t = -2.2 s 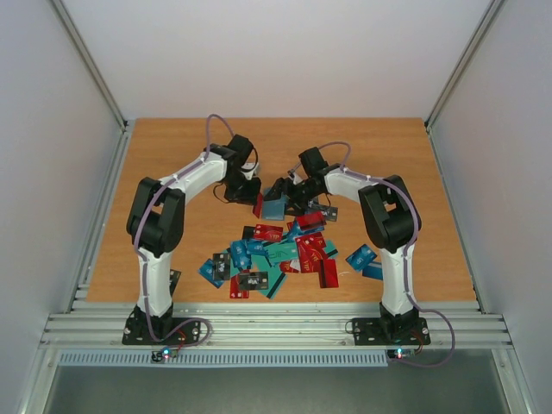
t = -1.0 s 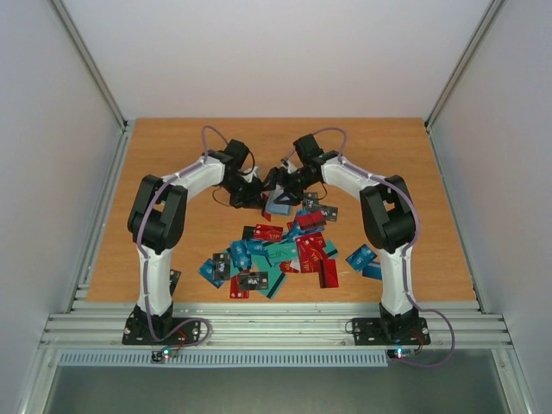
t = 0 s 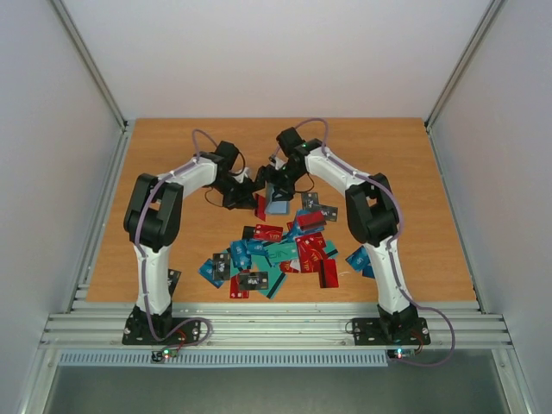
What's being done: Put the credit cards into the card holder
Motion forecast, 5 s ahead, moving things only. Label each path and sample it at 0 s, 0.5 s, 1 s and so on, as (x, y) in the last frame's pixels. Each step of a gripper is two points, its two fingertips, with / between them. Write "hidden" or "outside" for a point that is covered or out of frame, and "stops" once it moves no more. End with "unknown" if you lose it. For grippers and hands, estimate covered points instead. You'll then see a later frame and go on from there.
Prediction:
red credit card: (260, 207) (254, 210) (246, 212) (227, 206) (227, 202) (228, 197) (230, 193) (231, 182) (234, 188) (236, 198) (234, 176)
blue card holder: (277, 200) (270, 200) (263, 199) (253, 198) (249, 196) (245, 194) (248, 191) (240, 173) (240, 167) (245, 168) (246, 169)
robot's left gripper: (260, 208)/(260, 208) (258, 210)/(258, 210) (247, 216)/(247, 216) (226, 208)/(226, 208) (220, 204)/(220, 204) (226, 197)/(226, 197) (226, 196)/(226, 196) (226, 180)/(226, 180) (231, 184)/(231, 184) (236, 202)/(236, 202) (238, 175)/(238, 175)
robot's right gripper: (250, 195)/(266, 197) (246, 196)/(263, 197) (237, 192)/(251, 191) (229, 188)/(243, 188) (222, 185)/(235, 186) (220, 187)/(232, 189) (225, 184)/(237, 187) (226, 179)/(237, 185) (244, 155)/(257, 159) (246, 158)/(258, 162) (245, 162)/(254, 165)

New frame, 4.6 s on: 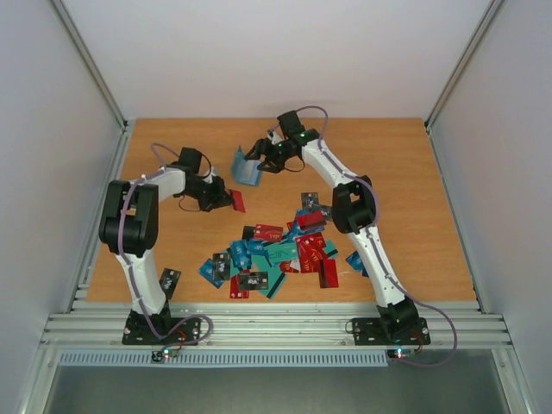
red credit card: (236, 200) (233, 166) (216, 163) (219, 168) (224, 189) (229, 193) (234, 196) (240, 201) (241, 201) (246, 186) (261, 188)
blue card holder: (246, 168) (247, 169) (247, 170) (263, 182) (280, 199) (272, 205) (268, 205) (265, 204) (260, 203) (266, 203) (267, 205)
robot's left gripper: (235, 202)/(235, 202) (230, 167)/(230, 167) (213, 161)/(213, 161) (216, 170)/(216, 170) (222, 192)/(222, 192) (228, 197)/(228, 197) (234, 193)/(234, 193) (239, 204)/(239, 204) (240, 205)/(240, 205) (244, 187)/(244, 187) (258, 191)/(258, 191)
robot's right gripper: (246, 161)/(257, 165) (245, 161)/(253, 165) (247, 165)/(249, 166) (256, 176)/(256, 176) (275, 194)/(275, 194) (262, 209)/(270, 207) (252, 209)/(263, 209) (246, 200)/(257, 201) (247, 198)/(255, 198) (254, 196)/(260, 197) (260, 196)/(265, 198)

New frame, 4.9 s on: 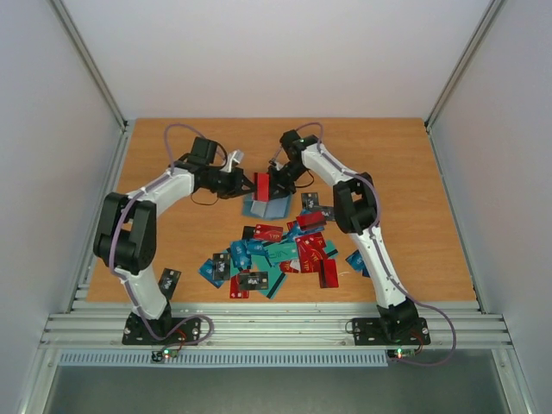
red credit card: (261, 186) (262, 199) (262, 205) (267, 202) (268, 191) (273, 182) (274, 184) (274, 187) (274, 190) (275, 194) (275, 195)
blue card holder: (267, 205) (273, 203) (274, 199) stops
robot's left gripper: (258, 190)/(258, 190) (258, 203)/(258, 203) (259, 207)/(259, 207) (264, 205)/(264, 205) (266, 193)/(266, 193) (271, 184)/(271, 184) (272, 188)/(272, 188) (272, 189)/(272, 189) (273, 192)/(273, 192) (272, 195)/(272, 195) (272, 197)/(272, 197)
robot's right gripper: (259, 197)/(265, 198) (265, 193)/(270, 195) (267, 183)/(274, 186) (284, 193)/(293, 195) (285, 197)/(293, 198) (290, 200)/(293, 200) (291, 201)/(293, 201) (290, 201)/(293, 202) (289, 201)/(293, 202) (287, 198)/(291, 199) (286, 196)/(289, 197)

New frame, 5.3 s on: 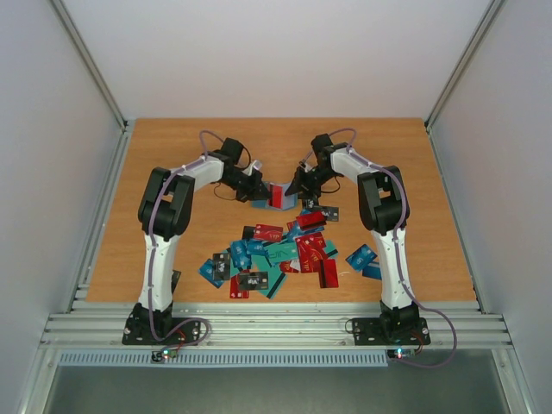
red credit card: (275, 196) (279, 195) (282, 196) (283, 196) (283, 196) (283, 196) (285, 195) (287, 196) (289, 197) (291, 197) (294, 197)
blue card holder: (275, 196) (276, 196) (284, 197) (287, 197) stops
robot's left gripper: (273, 198)/(273, 198) (277, 196)/(277, 196) (278, 197)/(278, 197) (279, 197)/(279, 197) (279, 197)/(279, 197) (279, 197)/(279, 197) (281, 196)/(281, 196) (283, 196)/(283, 196) (285, 199)/(285, 199) (286, 199)/(286, 199) (290, 199)/(290, 199)
robot's right gripper: (285, 196)/(288, 197) (284, 195)/(288, 196) (285, 192)/(297, 194) (302, 192)/(316, 190) (308, 193)/(313, 193) (306, 198)/(309, 198) stops

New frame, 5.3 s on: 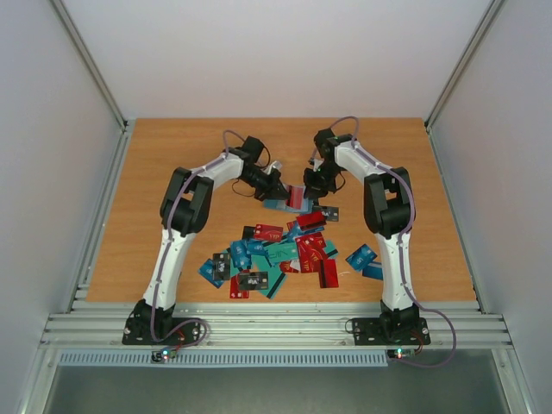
robot's left gripper: (291, 198)/(291, 198) (295, 199)/(295, 199) (294, 201)/(297, 199) (293, 201)/(301, 198) (291, 203)/(305, 200) (284, 203)/(304, 200) (279, 200)/(293, 199) (281, 197)/(284, 197) (281, 202)/(281, 202) stops

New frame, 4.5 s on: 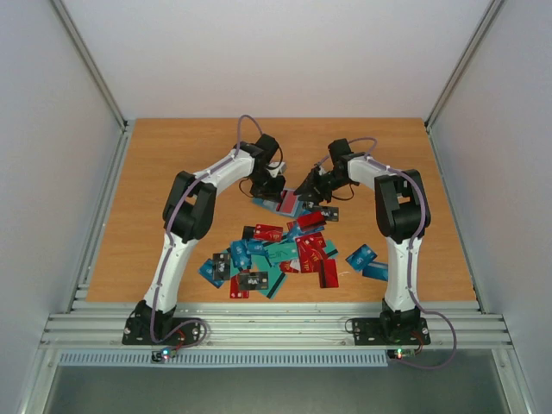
red credit card: (288, 202) (288, 201) (287, 201) (286, 201) (283, 200) (275, 197) (268, 195) (262, 193) (262, 193) (261, 193) (258, 193)
blue card holder: (278, 201) (278, 201) (278, 201) (278, 201) (278, 201) (274, 198) (271, 195) (268, 193) stops
robot's left gripper: (282, 202)/(282, 202) (282, 202)/(282, 202) (282, 202)/(282, 202) (282, 202)/(282, 202) (274, 195)/(274, 195) (254, 189)/(254, 189) (248, 194)/(251, 193) (245, 197)/(254, 196) (243, 194)/(258, 192) (238, 186)/(254, 184) (235, 185)/(246, 182)
robot's right gripper: (294, 195)/(298, 198) (293, 197)/(297, 200) (289, 196)/(293, 198) (287, 197)/(291, 199) (282, 195)/(287, 197) (270, 188)/(274, 190) (263, 188)/(267, 190) (259, 185)/(264, 187) (258, 186)/(263, 188) (257, 187)/(264, 190) (252, 182)/(262, 188)

